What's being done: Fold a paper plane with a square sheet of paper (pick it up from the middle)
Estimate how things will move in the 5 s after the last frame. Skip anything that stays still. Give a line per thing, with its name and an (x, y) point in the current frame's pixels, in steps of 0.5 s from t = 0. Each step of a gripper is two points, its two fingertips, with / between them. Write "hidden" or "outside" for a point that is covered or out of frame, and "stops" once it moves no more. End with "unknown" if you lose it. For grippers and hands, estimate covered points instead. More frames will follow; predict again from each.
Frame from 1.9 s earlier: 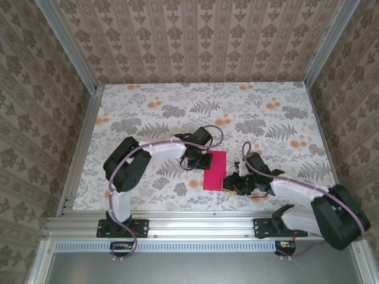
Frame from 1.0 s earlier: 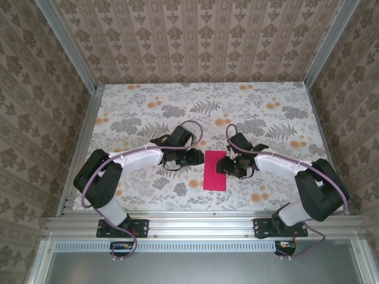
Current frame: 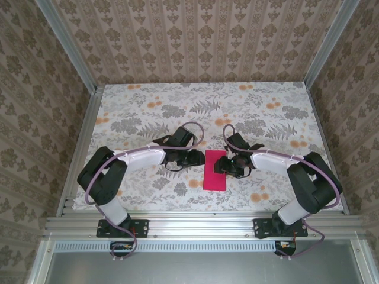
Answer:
robot's left gripper: (198, 163)/(205, 161) (200, 166)/(207, 164) (203, 172)/(208, 169) (204, 174)/(209, 172) (206, 175)/(210, 172) (207, 172)/(211, 170) (206, 167)/(210, 165) (208, 163)/(208, 163) (205, 162)/(205, 162) (203, 163)/(203, 163) (202, 164)/(202, 164)
robot's right gripper: (216, 170)/(225, 172) (216, 170)/(225, 172) (216, 170)/(225, 172) (216, 170)/(225, 172) (216, 170)/(225, 172) (215, 170)/(224, 172) (215, 170)/(224, 172) (215, 170)/(224, 172) (221, 160)/(240, 162) (223, 163)/(237, 164) (213, 181)/(224, 174)

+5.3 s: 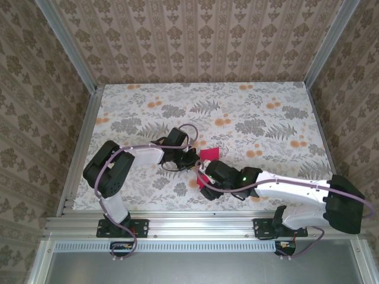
robot's left gripper: (202, 164)/(202, 164) (206, 162)/(206, 162) (206, 163)/(206, 163) (206, 163)/(207, 163) (199, 160)/(206, 157) (199, 169)/(201, 169) (201, 177)/(202, 177) (204, 182)/(205, 182) stops
robot's right gripper: (204, 188)/(213, 178) (195, 190)/(204, 178) (200, 183)/(206, 177) (206, 182)/(206, 181) (208, 182)/(208, 182) (209, 180)/(209, 180) (210, 179)/(210, 179) (210, 179)/(211, 179) (214, 181)/(215, 181) (214, 176)/(216, 175) (215, 176)/(216, 175)

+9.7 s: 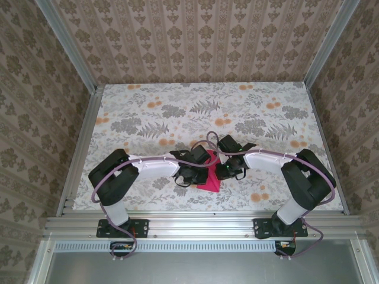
robot's left gripper: (205, 181)/(206, 181) (205, 167)/(207, 167) (211, 166)/(212, 165) (211, 169)/(212, 169) stops
robot's right gripper: (218, 175)/(221, 175) (218, 175)/(220, 175) (218, 175)/(220, 175) (218, 175)/(220, 175) (217, 175)/(220, 174) (214, 168)/(218, 168) (209, 179)/(210, 179) (210, 182)/(212, 182) (212, 184)/(213, 184) (212, 183)/(214, 183) (216, 188)/(218, 188)

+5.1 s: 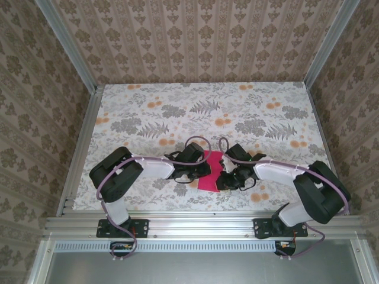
robot's left gripper: (210, 172)/(211, 171) (210, 172)/(211, 171) (210, 172)/(212, 172) (210, 172)/(212, 172) (210, 167)/(213, 166) (210, 174)/(213, 174) (205, 168)/(207, 167) (197, 163)/(200, 162) (207, 167)/(209, 167) (204, 168)/(206, 167) (198, 160)/(201, 159)

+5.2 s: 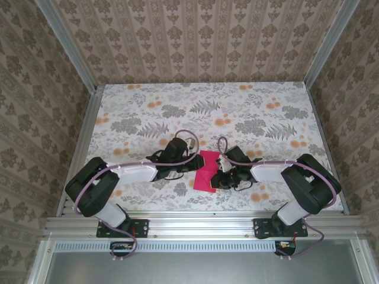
robot's left gripper: (203, 161)/(206, 161) (204, 170)/(206, 170) stops
robot's right gripper: (210, 186)/(212, 186) (210, 186)/(211, 186) (205, 181)/(207, 181) (203, 183)/(205, 183) (207, 188)/(209, 188) (213, 192)/(217, 193) (213, 177)/(220, 178) (214, 179)/(220, 180) (215, 179)/(219, 180) (210, 174)/(216, 176) (213, 174)/(219, 176)

